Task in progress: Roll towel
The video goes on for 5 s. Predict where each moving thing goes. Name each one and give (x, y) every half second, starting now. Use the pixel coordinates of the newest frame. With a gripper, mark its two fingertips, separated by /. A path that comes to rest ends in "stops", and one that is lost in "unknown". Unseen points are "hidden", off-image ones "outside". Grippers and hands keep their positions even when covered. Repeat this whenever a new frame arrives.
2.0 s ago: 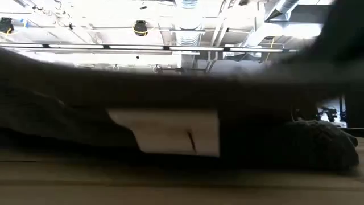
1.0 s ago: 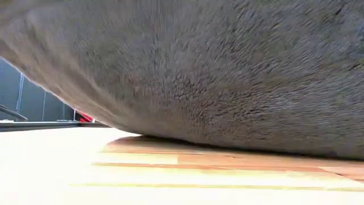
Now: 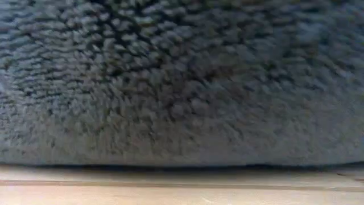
dark gray towel: (182, 83) (185, 88) (222, 88) (233, 85) (239, 83) (222, 97) (206, 104) (201, 112) (199, 128) stops
robot's left gripper: outside outside outside (145, 29)/(145, 29) (154, 46)/(152, 43) (150, 41)/(145, 36) (146, 43)/(141, 38) (145, 43)/(141, 38) (140, 46)/(135, 41) (144, 46)/(141, 40) (149, 45)/(147, 38)
robot's right gripper: outside outside outside outside outside outside (203, 10)/(203, 10) (186, 19)/(194, 21) (207, 54)/(213, 55) (183, 63)/(187, 68) (239, 79)/(241, 86)

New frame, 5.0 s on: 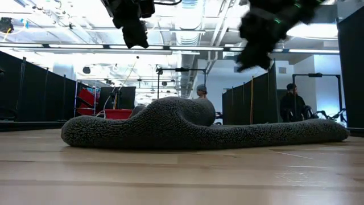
dark gray towel: (199, 128) (199, 128) (194, 128) (197, 127) (227, 121) (260, 119) (273, 123) (270, 128) stops
robot's left gripper: (149, 45)/(147, 38) (151, 43)/(150, 37) (147, 46)/(145, 41) (145, 48)/(143, 42) (145, 48)/(143, 43) (145, 48)/(143, 43) (147, 47)/(146, 42) (150, 47)/(148, 42) (149, 47)/(148, 42) (144, 50)/(143, 44) (157, 53)/(157, 49)
robot's right gripper: (239, 79)/(241, 86) (238, 132)/(240, 136) (224, 136)/(227, 140) (223, 130)/(223, 130) (247, 92)/(247, 92) (304, 104)/(304, 104) (317, 103)/(317, 103) (259, 78)/(261, 80) (231, 105)/(234, 106) (219, 122)/(221, 124) (218, 123)/(219, 126)

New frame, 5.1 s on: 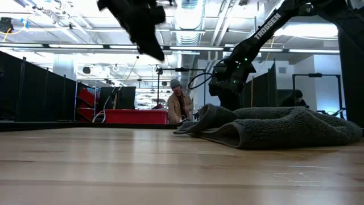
robot's left gripper: (165, 64)/(165, 62) (180, 107)/(180, 107) (179, 129)/(178, 129) (179, 131)/(178, 130) (176, 132)/(176, 131) (176, 132)/(175, 132) (179, 110)/(179, 109) (189, 114)/(188, 112) (194, 117)/(195, 115) (191, 121)/(193, 120) (188, 125)/(191, 124)
robot's right gripper: (218, 124)/(219, 126) (219, 124)/(220, 126) (219, 124)/(220, 126) (219, 125)/(220, 125) (243, 110)/(243, 110) (262, 113)/(263, 113) (244, 76)/(245, 77) (293, 119)/(296, 119) (315, 143)/(317, 143) (306, 141)/(308, 141) (306, 141)/(308, 141)

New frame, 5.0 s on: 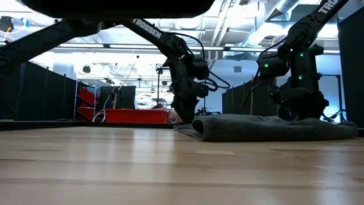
dark gray towel: (267, 129) (266, 129) (264, 129) (264, 128) (263, 128) (263, 128) stops
robot's left gripper: (188, 125)/(191, 124) (185, 124)/(188, 123) (169, 124)/(169, 124) (179, 124)/(176, 123) (177, 127)/(174, 126) (181, 127)/(177, 128) (176, 130)/(176, 130) (175, 113)/(175, 113) (187, 110)/(188, 109) (183, 118)/(187, 115) (184, 124)/(188, 121)
robot's right gripper: (306, 141)/(308, 141) (304, 141)/(306, 141) (302, 141)/(304, 141) (301, 141)/(304, 141) (300, 141)/(302, 141) stops

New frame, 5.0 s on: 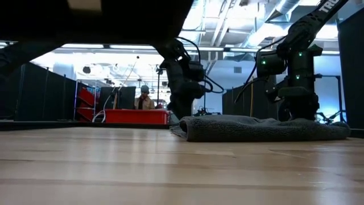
dark gray towel: (260, 129) (259, 128) (257, 127) (255, 127) (256, 128) (257, 129) (257, 129) (257, 129) (256, 129) (233, 128) (204, 128)
robot's left gripper: (184, 124)/(188, 121) (189, 118)/(189, 118) (183, 103)/(183, 103) (180, 104)/(180, 104) (176, 111)/(177, 110) (185, 98)/(186, 96) (191, 97)/(191, 96) (198, 97)/(198, 95) (188, 132)/(188, 131) (151, 136)/(150, 136) (140, 105)/(139, 104)
robot's right gripper: (298, 141)/(299, 141) (297, 140)/(299, 141) (297, 141)/(299, 141) (298, 141)/(299, 141) (298, 141)/(300, 141) (297, 140)/(298, 141) (284, 113)/(286, 114) (296, 112)/(298, 115) (306, 125)/(308, 127) (312, 127)/(313, 129) (274, 102)/(274, 106)

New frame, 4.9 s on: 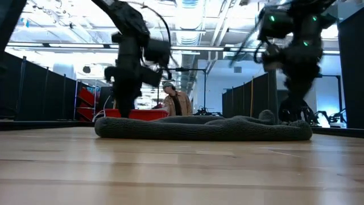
dark gray towel: (204, 128) (204, 128) (204, 128) (204, 128) (204, 128) (204, 128) (204, 128) (204, 128) (203, 128) (206, 125) (216, 128)
robot's left gripper: (127, 116)/(127, 116) (152, 103)/(153, 102) (146, 104)/(146, 104) (146, 104)/(146, 103) (160, 101)/(159, 100) (155, 129)/(154, 128) (154, 128)/(153, 128) (153, 128)/(152, 128) (150, 129)/(150, 128) stops
robot's right gripper: (287, 111)/(287, 115) (259, 112)/(264, 117) (261, 124)/(268, 128) (265, 124)/(266, 125) (280, 109)/(280, 109) (274, 114)/(278, 117) (253, 110)/(264, 116) (245, 123)/(255, 128) (245, 124)/(251, 127) (257, 103)/(257, 103) (270, 114)/(271, 115)

